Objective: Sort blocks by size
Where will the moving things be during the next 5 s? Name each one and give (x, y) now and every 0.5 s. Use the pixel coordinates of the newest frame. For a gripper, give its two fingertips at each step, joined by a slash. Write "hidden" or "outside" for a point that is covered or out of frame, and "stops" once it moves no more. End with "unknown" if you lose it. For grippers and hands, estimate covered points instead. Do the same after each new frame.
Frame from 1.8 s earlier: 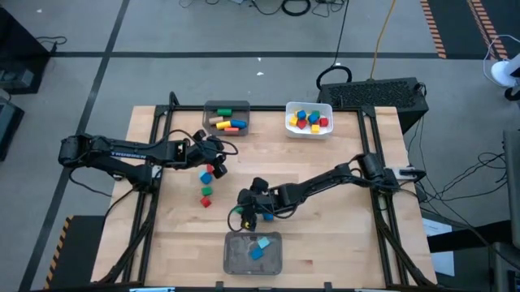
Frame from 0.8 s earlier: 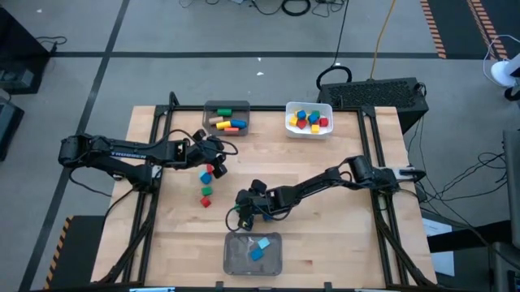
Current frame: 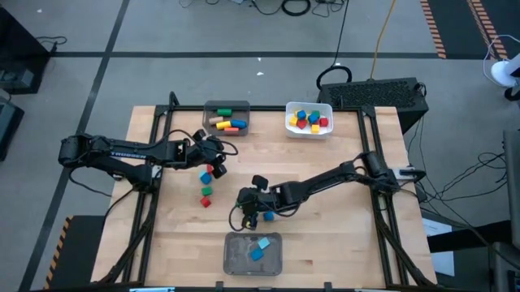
green block: (239, 204) (248, 234) (251, 250) (248, 247) (246, 243) (245, 243) (245, 243) (243, 243) stops
blue block: (268, 215) (268, 215) (268, 215) (268, 215) (268, 215) (268, 215) (267, 216) (265, 218) (265, 218) (262, 216) (257, 222)
robot's right gripper: (239, 206)/(240, 200) (248, 236)/(248, 229) (254, 254)/(252, 247) (254, 256)/(250, 245) (256, 236)/(254, 223) (276, 217)/(275, 205) (270, 219)/(269, 208) (267, 223)/(265, 213) (265, 222)/(263, 214) (264, 214)/(263, 208) (257, 231)/(256, 224)

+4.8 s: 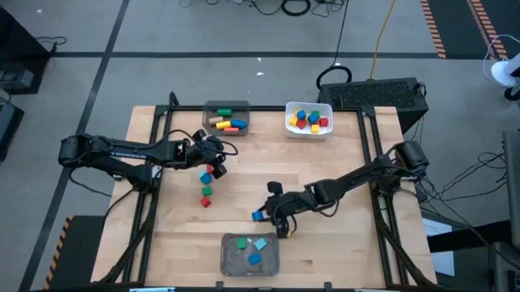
blue block: (258, 216) (255, 231) (253, 246) (252, 251) stops
robot's left gripper: (223, 146)/(227, 153) (223, 149)/(228, 156) (216, 156)/(220, 163) (208, 162)/(212, 167) (208, 165)/(213, 171) (206, 168)/(210, 175) (194, 172)/(199, 178) (195, 170)/(200, 176) (196, 174)/(200, 179) (205, 175)/(207, 178) (226, 191)/(226, 194)
robot's right gripper: (259, 218)/(258, 212) (252, 252)/(250, 245) (251, 249)/(248, 238) (252, 251)/(248, 238) (252, 251)/(248, 238) (253, 250)/(249, 237) (256, 249)/(252, 236) (256, 249)/(253, 236) (258, 248)/(255, 236) (253, 234)/(251, 221) (244, 224)/(241, 213)

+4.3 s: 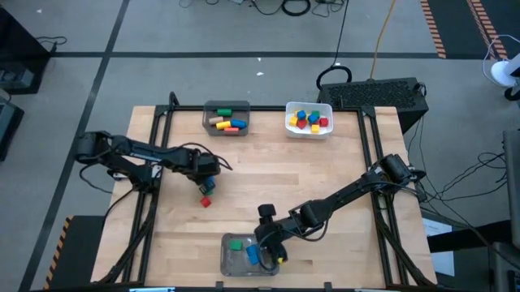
light blue rounded block: hidden hidden hidden hidden hidden hidden hidden (242, 231) (247, 247) (245, 249) (241, 250)
robot's left gripper: (200, 174)/(202, 177) (217, 183)/(218, 186) (230, 201)/(230, 204) (235, 211)/(234, 214) (240, 214)/(238, 217) (240, 214)/(238, 218) (235, 214)/(233, 218) (233, 207)/(229, 216) (224, 186)/(224, 196) (211, 181)/(212, 191) (208, 165)/(213, 175)
robot's right gripper: (257, 246)/(254, 233) (247, 227)/(244, 214) (240, 219)/(236, 208) (236, 218)/(231, 206) (238, 220)/(232, 209) (236, 217)/(233, 211) (236, 221)/(233, 215) (241, 236)/(238, 230) (249, 252)/(245, 246) (250, 254)/(243, 245) (247, 252)/(241, 241)

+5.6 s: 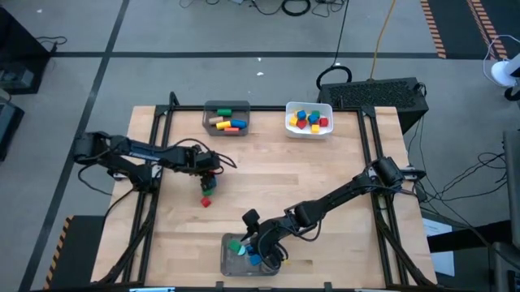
red block: hidden hidden (225, 191) (229, 200) (234, 208) (236, 210) (238, 216) (243, 235) (249, 246) (254, 247) (258, 247)
robot's left gripper: (207, 164)/(212, 175) (209, 167)/(212, 175) (222, 177)/(224, 184) (234, 199)/(232, 207) (238, 205)/(234, 214) (240, 206)/(236, 215) (238, 210)/(233, 220) (232, 191)/(229, 206) (214, 179)/(219, 193) (208, 171)/(216, 184) (207, 177)/(216, 189)
robot's right gripper: (247, 251)/(241, 241) (247, 251)/(241, 240) (242, 227)/(238, 218) (240, 222)/(236, 212) (238, 212)/(235, 203) (236, 212)/(234, 206) (235, 219)/(234, 215) (241, 241)/(239, 237) (252, 247)/(250, 242) (254, 249)/(250, 239) (254, 249)/(249, 237)

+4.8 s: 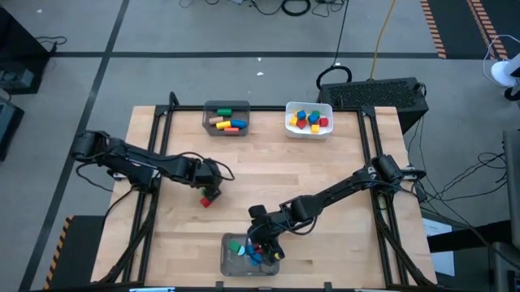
blue block: hidden hidden hidden hidden hidden hidden hidden (241, 225) (246, 247) (247, 251) (249, 255)
robot's left gripper: (206, 175)/(215, 187) (210, 179)/(219, 190) (214, 182)/(218, 188) (230, 193)/(231, 199) (242, 212)/(240, 219) (246, 215)/(243, 222) (246, 218)/(243, 225) (246, 210)/(237, 227) (232, 188)/(230, 208) (210, 176)/(216, 195) (199, 176)/(210, 190)
robot's right gripper: (254, 249)/(249, 237) (254, 249)/(249, 237) (254, 249)/(249, 237) (247, 225)/(244, 213) (245, 219)/(241, 209) (240, 223)/(235, 213) (239, 219)/(237, 214) (241, 222)/(239, 219) (247, 250)/(244, 246) (249, 248)/(246, 241) (248, 247)/(243, 236)

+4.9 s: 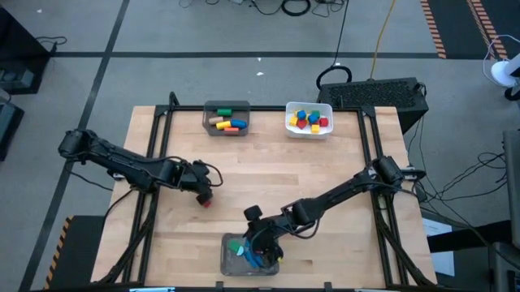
green block: hidden hidden hidden hidden (225, 204) (230, 210) (234, 214) (236, 216) (237, 224) (242, 238) (249, 244)
robot's left gripper: (200, 175)/(211, 190) (201, 181)/(213, 195) (200, 183)/(211, 197) (207, 190)/(211, 197) (225, 200)/(226, 208) (235, 206)/(235, 215) (240, 213)/(238, 222) (240, 214)/(238, 224) (239, 213)/(235, 227) (234, 207)/(230, 224) (218, 196)/(219, 214)
robot's right gripper: (248, 248)/(243, 237) (248, 247)/(243, 237) (248, 247)/(244, 236) (248, 247)/(244, 236) (244, 231)/(240, 221) (242, 218)/(238, 209) (237, 219)/(233, 211) (235, 218)/(234, 215) (236, 221)/(234, 218) (241, 242)/(239, 238) (252, 247)/(249, 240)

